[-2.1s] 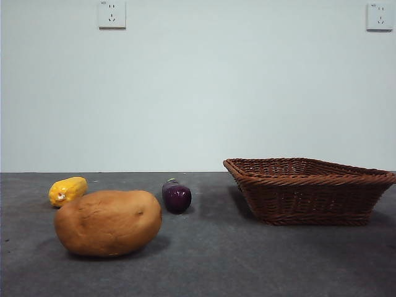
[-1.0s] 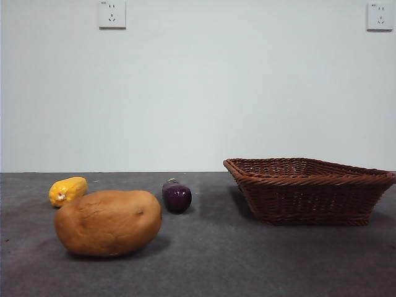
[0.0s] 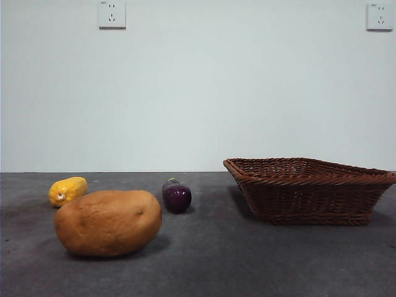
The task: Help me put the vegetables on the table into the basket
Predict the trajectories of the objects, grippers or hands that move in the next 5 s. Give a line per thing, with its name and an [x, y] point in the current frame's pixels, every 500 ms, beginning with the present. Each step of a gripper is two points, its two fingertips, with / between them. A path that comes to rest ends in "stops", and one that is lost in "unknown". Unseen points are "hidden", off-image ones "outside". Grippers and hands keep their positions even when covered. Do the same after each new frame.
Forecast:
brown wicker basket: [309, 191] [309, 191] [309, 191] [309, 191] [315, 162] [316, 89] [322, 60] [336, 68] [331, 84] [305, 90] [299, 88]
yellow vegetable: [67, 192] [67, 192] [67, 192] [67, 192] [67, 192] [67, 192] [77, 172] [94, 140] [209, 59] [230, 74] [237, 102]
left gripper: outside [0, 102]/[14, 90] [0, 118]/[17, 106] [0, 134]/[20, 123] [6, 140]/[41, 128] [30, 165]/[80, 157] [57, 164]/[102, 163] [79, 135]/[113, 140] [192, 62]/[234, 56] [212, 74]/[258, 58] [179, 75]/[231, 44]
right gripper: outside [353, 122]/[395, 133] [345, 142]/[383, 151] [332, 175]/[363, 181] [341, 151]/[347, 151] [352, 76]/[358, 77] [365, 48]/[371, 49] [379, 57]/[385, 57] [364, 67]/[370, 67] [333, 70]/[339, 70] [328, 67]/[334, 67]

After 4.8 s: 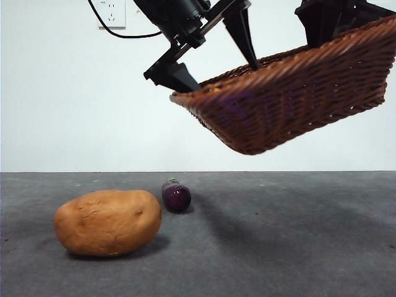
brown wicker basket: [291, 84] [313, 94] [330, 100] [330, 100] [330, 101] [330, 101] [329, 100] [303, 91] [281, 84] [283, 86] [334, 105]
yellow vegetable: [226, 99] [255, 108] [276, 112] [276, 112] [276, 112] [276, 112] [275, 112] [240, 107] [214, 101] [212, 104] [279, 117]
brown potato: [108, 223] [108, 223] [108, 223] [108, 223] [108, 223] [113, 218] [188, 21] [261, 29] [286, 60] [255, 80] [321, 105]
left gripper: [203, 95]/[257, 69] [138, 43]/[184, 1] [86, 37]/[114, 6] [96, 159]/[113, 155] [99, 224]/[113, 240] [105, 223]/[118, 237] [161, 47]/[208, 5] [237, 56]/[292, 12] [263, 87]/[316, 61] [250, 54]/[291, 4] [121, 42]/[176, 35]
right gripper: [317, 63]/[324, 63] [345, 74]/[351, 74] [364, 80]/[370, 80] [364, 80]/[370, 80] [364, 81]/[370, 81] [364, 81]/[370, 81] [363, 81]/[369, 81] [332, 71]/[338, 71] [308, 64]/[314, 64] [309, 66]/[315, 66] [370, 86]/[377, 86]

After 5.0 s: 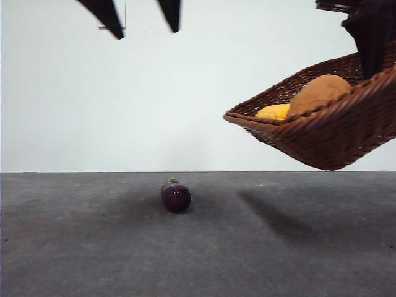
brown wicker basket: [334, 105] [342, 107] [346, 108] [346, 109] [346, 109] [346, 109] [337, 98] [310, 73] [286, 60] [291, 76] [321, 140]
yellow vegetable: [279, 117] [289, 117] [295, 118] [295, 118] [295, 118] [295, 118] [295, 118] hidden hidden hidden [279, 161]
brown potato: [321, 105] [333, 106] [341, 106] [344, 106] [344, 106] [344, 106] [326, 96] [297, 78] hidden [275, 80] [300, 130]
purple eggplant: [176, 196] [176, 196] [176, 196] [176, 196] [176, 194] [176, 180] [203, 108] [251, 7] [258, 13] hidden hidden
left gripper: [121, 38]/[176, 32] [127, 122]/[179, 111] [135, 179]/[186, 166] [142, 191]/[192, 185] [147, 196]/[191, 191] [156, 181]/[187, 182] [187, 112]/[211, 113] [232, 18]/[264, 11] [226, 35]/[272, 15] outside outside
right gripper: [370, 85]/[376, 85] [379, 88]/[386, 88] [385, 90]/[392, 90] [385, 90]/[392, 90] [385, 90]/[392, 90] [385, 90]/[392, 90] [377, 82]/[383, 82] [351, 65]/[357, 65] [328, 57]/[334, 57] [327, 67]/[333, 67] [353, 126]/[359, 127]

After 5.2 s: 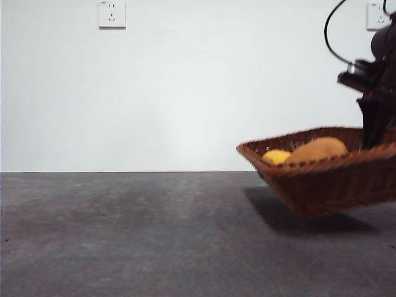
brown wicker basket: [331, 170] [317, 183] [314, 190] stops
yellow vegetable: [279, 161] [263, 173] [265, 178] stops
brown potato: [316, 159] [291, 176] [291, 179] stops
right gripper: [365, 156]/[371, 157] [338, 176]/[343, 177] [338, 171]/[353, 176] [327, 131]/[376, 150] outside outside outside outside [382, 28]/[395, 43] [364, 12]/[395, 34] [364, 12]/[395, 34]

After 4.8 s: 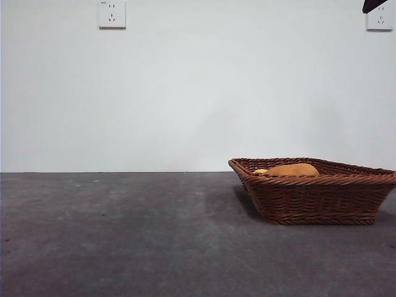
right gripper: [364, 12]/[395, 34] [364, 12]/[395, 34] [364, 12]/[395, 34] [371, 7]/[395, 29] outside outside outside outside outside outside outside

